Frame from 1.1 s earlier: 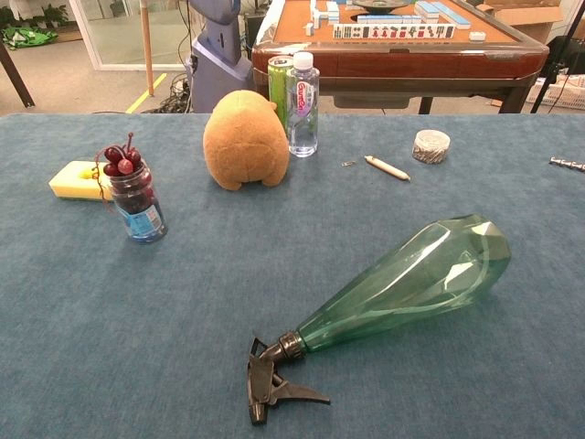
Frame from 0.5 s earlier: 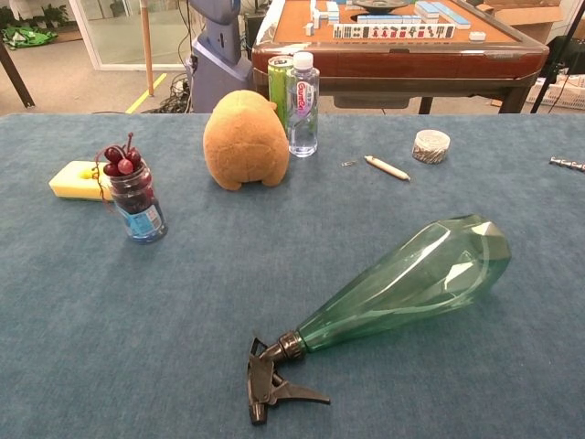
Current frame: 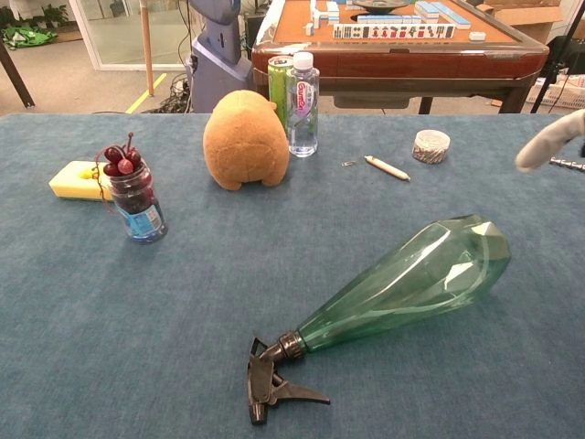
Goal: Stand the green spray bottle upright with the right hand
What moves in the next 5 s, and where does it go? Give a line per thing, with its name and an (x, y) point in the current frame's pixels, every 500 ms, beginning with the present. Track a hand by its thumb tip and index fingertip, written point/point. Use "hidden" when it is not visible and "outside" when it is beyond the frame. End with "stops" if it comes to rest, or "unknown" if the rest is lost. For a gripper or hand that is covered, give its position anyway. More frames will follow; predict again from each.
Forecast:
green spray bottle: (400, 294) (400, 294) (400, 294) (399, 293) (393, 285) (395, 225) (431, 166) (468, 140) (475, 149) (481, 165) (495, 172)
right robot hand: (583, 236)/(521, 166) (467, 276)/(377, 216) (393, 317)/(304, 272) (381, 335)/(297, 303) (375, 327)/(310, 304) (378, 247)/(333, 210) (420, 161)/(409, 102) (471, 117)/(470, 61) (486, 130)/(484, 73) (495, 155)/(482, 99) (519, 175)/(482, 117)

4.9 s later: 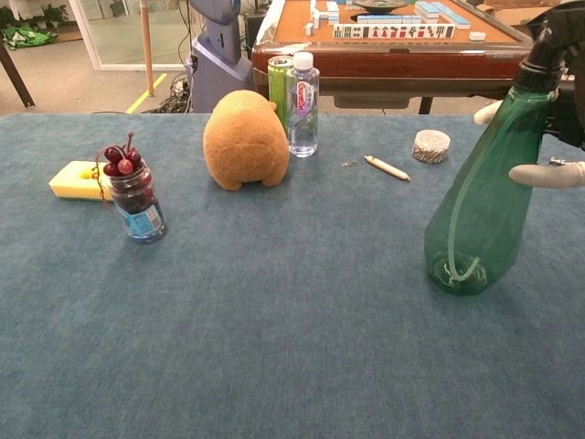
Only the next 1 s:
right robot hand: (512, 174)/(477, 119) (546, 181)/(504, 110) (583, 190)/(569, 121)

